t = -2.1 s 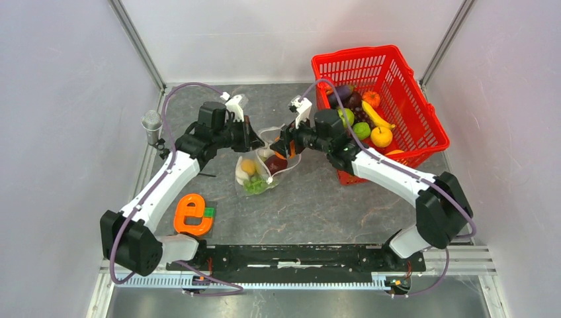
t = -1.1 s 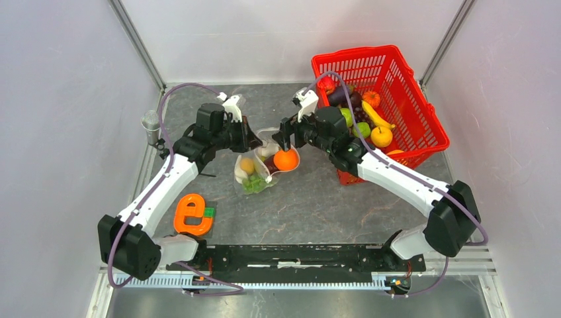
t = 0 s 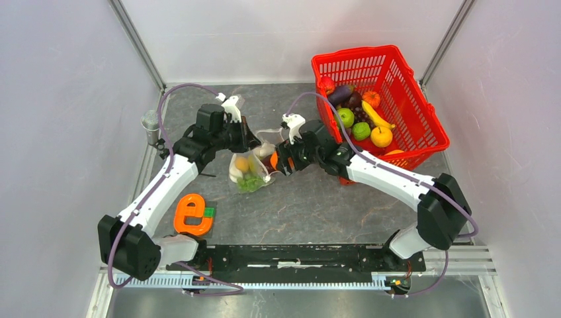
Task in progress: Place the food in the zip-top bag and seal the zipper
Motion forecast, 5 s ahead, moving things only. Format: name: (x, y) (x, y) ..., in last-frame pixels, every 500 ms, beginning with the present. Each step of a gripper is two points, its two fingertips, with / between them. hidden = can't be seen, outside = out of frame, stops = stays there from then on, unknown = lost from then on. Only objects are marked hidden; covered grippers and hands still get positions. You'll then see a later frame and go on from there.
orange: (280, 160) (275, 159) (267, 153) (263, 150) (258, 153) stops
round yellow fruit: (381, 136) (381, 136) (381, 136) (381, 136) (381, 136) (381, 136) (380, 136) (378, 136) (377, 135) (368, 125) (346, 122)
white garlic bulb: (264, 150) (264, 150) (265, 149) hidden (275, 147) stops
robot's right gripper: (277, 166)/(292, 156) (272, 162)/(285, 154) (261, 154)/(274, 146) (264, 157)/(278, 141) (294, 125)/(315, 113) (364, 117)/(387, 120) (370, 128)/(394, 134) (372, 127)/(392, 134) (373, 126)/(389, 132) (370, 112)/(387, 117) (345, 108)/(360, 107)

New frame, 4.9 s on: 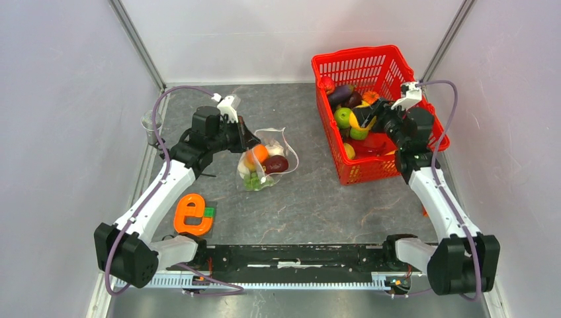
orange: (258, 155) (257, 155) (256, 155) (257, 156) (254, 156) (246, 156) (245, 157) (250, 159) (252, 159) (252, 158) (267, 148)
round yellow fruit: (361, 118) (310, 135) (282, 150) (280, 161) (280, 165) (278, 165) (274, 161) (271, 153) (271, 153) (272, 152) (271, 140)
green leafy vegetable: (255, 180) (255, 180) (255, 181) (254, 181) (250, 179) (243, 177) (243, 178) (249, 180) (252, 181) (254, 180) (278, 175)
small yellow-orange food: (250, 163) (250, 163) (250, 163) (250, 163) (246, 163) (240, 162) (240, 162) (246, 165) (248, 165) (249, 164) (280, 159)
long white vegetable: (245, 168) (245, 168) (245, 169) (244, 169) (240, 168) (233, 166) (233, 166) (240, 169) (242, 170) (243, 169) hidden
robot's right gripper: (355, 109)/(370, 110) (298, 135)/(309, 127) (269, 149)/(283, 137) (272, 143)/(289, 129) (274, 168)/(291, 155) (273, 172)/(289, 161) (265, 164)/(278, 156) (260, 158)/(277, 145) (279, 147)/(296, 136) (294, 168)/(305, 164) (285, 148)/(285, 148)

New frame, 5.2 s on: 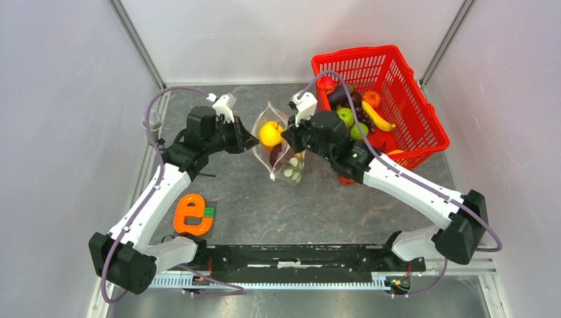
clear zip-top bag: (279, 147) (275, 167) (288, 189) (289, 191) (284, 180) (285, 180) (283, 181) (281, 181) (278, 180) (274, 180) (270, 178)
orange: (276, 142) (271, 164) (278, 204) (281, 213) (268, 203) (266, 203) (265, 202) (264, 200) (263, 199) (260, 198) (252, 194)
round yellow fruit: (271, 134) (269, 164) (287, 201) (289, 201) (273, 189) (273, 187) (272, 185) (269, 180) (266, 177) (261, 173) (256, 171)
dark red fruit: (280, 156) (280, 173) (301, 189) (300, 188) (289, 185) (288, 189) (288, 190) (286, 190) (284, 189) (280, 188) (274, 186)
green leafy vegetable: (292, 171) (287, 177) (297, 178) (303, 182) (302, 180) (303, 182) (303, 183) (302, 182) (299, 182) (296, 181) (291, 179)
small yellow-orange food: (298, 156) (281, 162) (277, 179) hidden hidden hidden hidden hidden hidden hidden hidden
long white vegetable: hidden hidden (260, 197) (271, 209) (281, 206) (281, 206) (281, 206) (280, 206) (279, 205) (276, 204) (269, 201)
robot's left gripper: (257, 141)/(258, 141) (235, 141)/(254, 145) (245, 148)/(258, 161) (266, 155)/(276, 175) (265, 158)/(277, 177) (257, 155)/(271, 181) (254, 158)/(267, 183) (258, 164)/(260, 167) (256, 165)/(256, 165) (249, 164)/(249, 164) (243, 160)/(243, 160)
robot's right gripper: (282, 133)/(282, 133) (281, 150)/(281, 150) (291, 163)/(291, 163) (279, 157)/(279, 157) (274, 149)/(274, 149) (277, 151)/(277, 151) (277, 152)/(277, 152) (277, 153)/(277, 151) (289, 152)/(296, 129) (306, 168)/(312, 143) (309, 172)/(313, 149)

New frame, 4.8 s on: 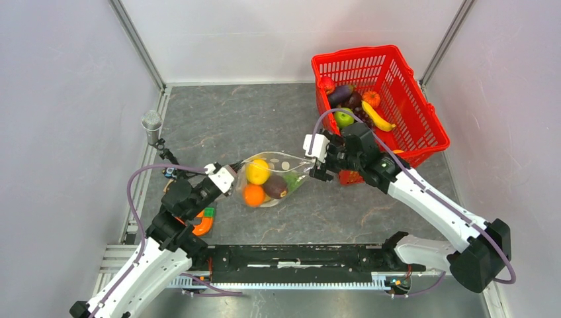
clear zip-top bag: (271, 178) (269, 177) (268, 176) (269, 172) (273, 174) (273, 178) (273, 179) (273, 181) (273, 183) (279, 188) (281, 190)
round yellow fruit: (257, 171) (254, 170) (253, 169) (260, 165) (263, 170) (260, 171) (260, 170) (261, 170) (262, 171) (268, 177) (271, 178)
green leafy vegetable: (292, 180) (289, 179) (289, 180) (292, 180) (294, 183) (296, 185) (296, 186) (296, 186) (295, 188) (301, 196) (304, 198)
long white vegetable: (270, 201) (267, 199) (266, 199) (270, 198) (272, 199) (274, 199) (274, 199) (274, 200) (274, 200) (280, 206) (283, 208)
robot's left gripper: (244, 161)/(244, 161) (240, 158)/(240, 158) (239, 157)/(239, 157) (244, 136)/(262, 161) (285, 154)/(285, 183) (302, 158)/(299, 187) (299, 152)/(300, 171) (297, 164)/(297, 166) (293, 169)/(293, 169) (293, 172)/(293, 172) (295, 175)/(295, 175)
robot's right gripper: (311, 171)/(317, 146) (304, 171)/(307, 157) (301, 168)/(301, 167) (304, 168)/(304, 166) (304, 169)/(304, 168) (303, 170)/(304, 169) (303, 170)/(304, 169) (303, 171)/(304, 170) (304, 185)/(313, 161) (302, 184)/(308, 167) (300, 182)/(301, 175)

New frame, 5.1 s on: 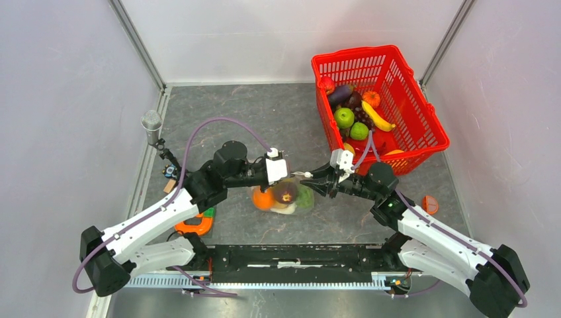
orange: (263, 198) (265, 199) (266, 200) (266, 201) (266, 201) (266, 201) (267, 201) (267, 202) stops
green leafy vegetable: (304, 198) (306, 197) (307, 195) (307, 195) (307, 196) (308, 196) (308, 196) (308, 196) (309, 191) (309, 186) (307, 186)
robot's left gripper: (295, 175)/(295, 175) (295, 175)/(295, 175) (295, 164)/(298, 185) (312, 168)/(311, 180) (309, 176)/(309, 176) (301, 175)/(301, 175) (300, 176)/(300, 176) (298, 176)/(298, 176) (289, 174)/(289, 174) (276, 172)/(276, 172) (273, 172)/(273, 172)
robot's right gripper: (300, 181)/(301, 175) (300, 178)/(300, 176) (301, 176)/(301, 176) (301, 178)/(301, 178) (301, 178)/(301, 178) (301, 179)/(301, 179) (296, 181)/(298, 170) (297, 175)/(297, 175) (304, 171)/(304, 171) (311, 163)/(311, 163) (298, 176)/(307, 156)

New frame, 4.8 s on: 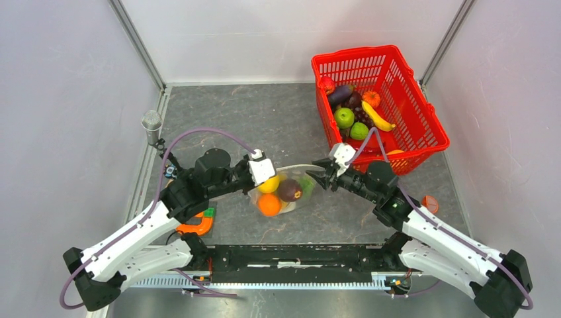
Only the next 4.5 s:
clear zip-top bag: (284, 191) (284, 192) (285, 193) (286, 192) (293, 182) (291, 177) (295, 165) (283, 150) (288, 189) (293, 223)
orange: (269, 205) (271, 206) (271, 206) (272, 206) (283, 196) (281, 189) (283, 175) (265, 157) (268, 189) (272, 218)
round yellow fruit: (268, 182) (270, 184) (272, 184) (273, 183) (281, 173) (281, 165) (289, 154) (276, 137) (283, 188) (289, 232)
dark red fruit: (290, 190) (292, 192) (293, 193) (294, 192) (304, 182) (303, 177) (305, 171) (289, 158) (293, 185) (296, 209)
green leafy vegetable: (307, 185) (308, 188) (309, 190) (310, 190) (319, 185) (317, 179) (321, 177) (305, 166) (293, 183) (283, 198)
small yellow-orange food: (283, 201) (285, 203) (286, 203) (287, 203) (296, 194) (295, 187) (296, 179) (279, 164) (280, 189) (281, 211)
long white vegetable: (288, 206) (288, 207) (289, 208) (290, 207) (300, 200) (298, 194) (299, 186) (279, 171) (270, 187) (263, 200)
robot's left gripper: (272, 170)/(272, 170) (276, 175)/(276, 175) (277, 176)/(277, 176) (275, 174)/(275, 174) (260, 166)/(260, 166) (252, 158)/(252, 158) (232, 146)/(252, 162) (230, 140)/(255, 156) (224, 136)/(251, 150) (230, 136)/(256, 150)
robot's right gripper: (305, 171)/(310, 163) (290, 177)/(295, 153) (286, 180)/(286, 174) (289, 172)/(289, 172) (299, 157)/(299, 157) (300, 152)/(300, 152) (306, 146)/(306, 146) (289, 135)/(289, 135) (286, 223)/(284, 200) (278, 206)/(279, 194)

